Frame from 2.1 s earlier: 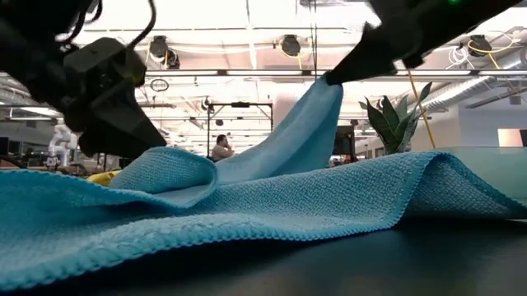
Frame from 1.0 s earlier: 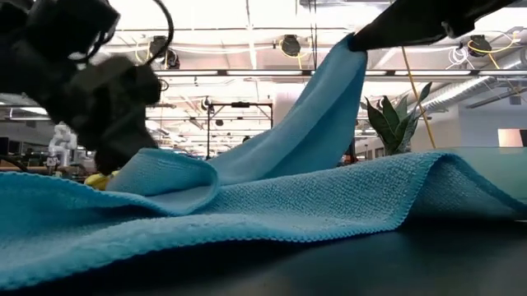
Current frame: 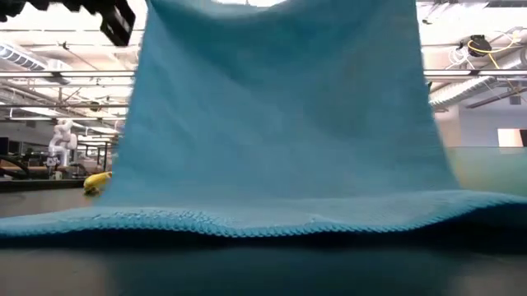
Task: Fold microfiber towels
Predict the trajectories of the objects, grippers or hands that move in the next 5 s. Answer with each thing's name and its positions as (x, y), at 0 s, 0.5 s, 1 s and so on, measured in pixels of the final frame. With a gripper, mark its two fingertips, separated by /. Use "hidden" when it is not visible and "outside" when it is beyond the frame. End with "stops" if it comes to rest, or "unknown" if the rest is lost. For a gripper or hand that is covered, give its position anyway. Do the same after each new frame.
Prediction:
blue microfiber towel: (278, 130) (273, 146) (268, 162) (265, 177) (272, 189) (262, 199) (262, 203) stops
left gripper: (154, 0)/(149, 0) (171, 49)/(166, 50) (187, 97)/(183, 100) (199, 141)/(194, 145) (187, 166)/(183, 169) (142, 193)/(134, 197) (25, 181)/(23, 189) (45, 197)/(38, 203) (72, 200)/(64, 205) (93, 196)/(85, 202) (109, 190)/(102, 196)
right gripper: outside outside outside (323, 129)/(328, 133) (329, 142)/(335, 147) (371, 184)/(378, 190) (500, 175)/(501, 183) (467, 147)/(475, 156) (467, 155)/(477, 163) (486, 171)/(495, 179) (481, 195)/(490, 204)

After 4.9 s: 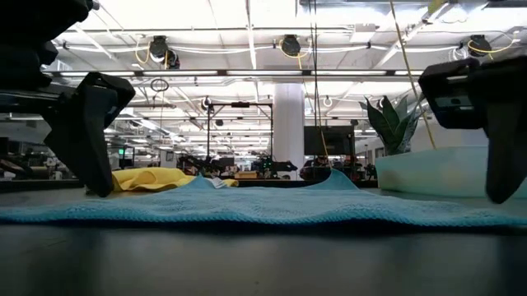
blue microfiber towel: (263, 205) (268, 202) (284, 175) (284, 169) (268, 123) (276, 151) (284, 179) (292, 167) (289, 173) (287, 185) (288, 185)
left gripper: (110, 192)/(103, 197) (105, 183)/(97, 188) (88, 188)/(77, 195) (10, 178)/(0, 185) outside outside (184, 152)/(179, 157) (168, 130)/(161, 135) (177, 123)/(171, 128) (199, 143)/(194, 148) (202, 154)/(197, 159)
right gripper: (489, 196)/(498, 204) (446, 194)/(457, 203) (431, 90)/(441, 96) (504, 83)/(517, 87) outside outside (378, 135)/(383, 140) (431, 93)/(441, 99) (419, 110)/(427, 116) (378, 157)/(384, 162) (370, 154)/(375, 159)

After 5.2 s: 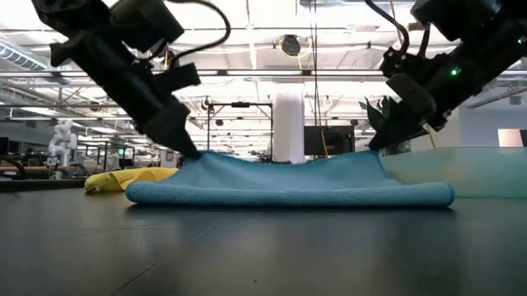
blue microfiber towel: (288, 183) (321, 141) (318, 152) (290, 180) (290, 186) (290, 191) (290, 192) (290, 192) (287, 192) (273, 191) (260, 192)
left gripper: (201, 155)/(196, 160) (135, 122)/(127, 130) (187, 118)/(180, 126) (200, 154)/(194, 159) (211, 161)/(200, 165) (222, 167)/(206, 171) (219, 170)/(204, 175) (208, 175)/(201, 179) (200, 170)/(195, 175) (192, 169)/(187, 173) (193, 172)/(186, 175)
right gripper: (369, 146)/(374, 150) (494, 53)/(495, 61) (414, 74)/(422, 80) (368, 132)/(374, 137) (367, 139)/(373, 143) (366, 145)/(372, 149) (368, 148)/(374, 154) (361, 133)/(367, 138) (360, 120)/(365, 126) (359, 123)/(364, 128) (346, 144)/(352, 149)

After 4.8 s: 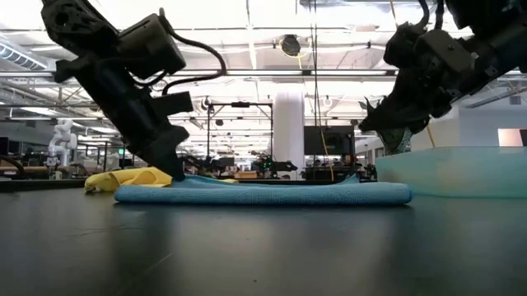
blue microfiber towel: (263, 192) (255, 192) (262, 196) (266, 199) (264, 200) (277, 200) (284, 200) (284, 201) (284, 202) (325, 209) (346, 213)
left gripper: (185, 177)/(180, 181) (204, 165)/(194, 166) (201, 179)/(193, 180) (195, 181)/(189, 184) (195, 181)/(189, 184) (199, 176)/(191, 180) (191, 168)/(183, 172) (179, 173)/(173, 177) (167, 178)/(163, 182) (167, 179)/(161, 184) (180, 174)/(174, 178)
right gripper: (358, 127)/(363, 132) (329, 169)/(334, 174) (330, 180)/(337, 183) (334, 178)/(341, 182) (333, 177)/(341, 181) (326, 164)/(334, 169) (334, 151)/(340, 157) (349, 158)/(355, 163) (364, 164)/(370, 170) (424, 188)/(436, 193) (373, 164)/(384, 169)

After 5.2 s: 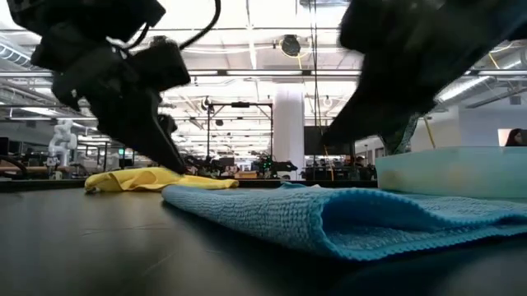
blue microfiber towel: (346, 214) (325, 209) (319, 206) (317, 205) (313, 207) (292, 206) (288, 206) (285, 204) (284, 205) (287, 204) (309, 202)
left gripper: (188, 170)/(182, 174) (193, 192)/(186, 196) (214, 160)/(208, 165) (216, 167)/(206, 172) (176, 212)/(156, 219) (181, 151)/(171, 160) (185, 134)/(177, 143) stops
right gripper: (320, 140)/(328, 146) (301, 189)/(310, 192) (304, 143)/(311, 148) (350, 168)/(358, 176) (432, 210)/(451, 219) (434, 170)/(449, 180) (437, 196)/(482, 208) (441, 184)/(462, 195) (424, 180)/(461, 185) (433, 167)/(451, 178) (470, 105)/(485, 115)

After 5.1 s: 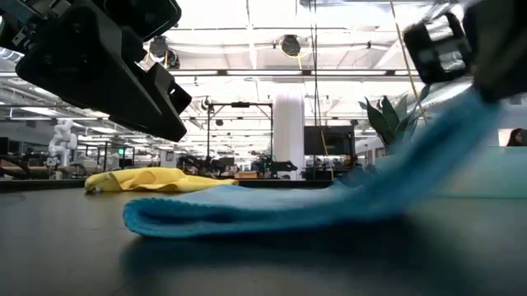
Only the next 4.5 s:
blue microfiber towel: (313, 201) (305, 207) (324, 209) (317, 211) (317, 211) (315, 210) (306, 210) (277, 209) (279, 206) (303, 201)
left gripper: (186, 132)/(178, 141) (186, 132)/(178, 141) (186, 132)/(178, 141) (196, 138)/(188, 146) (243, 165)/(237, 170) (250, 181)/(243, 185) (239, 189)/(233, 192) (209, 180)/(204, 184) (207, 190)/(202, 193) (212, 185)/(207, 188)
right gripper: (478, 92)/(492, 102) (456, 111)/(468, 117) (516, 135)/(525, 143) (509, 182)/(525, 189) (524, 210)/(525, 220) (525, 220)/(525, 228) (477, 206)/(478, 213) (277, 146)/(285, 154) (286, 187)/(293, 190) (300, 174)/(308, 179)

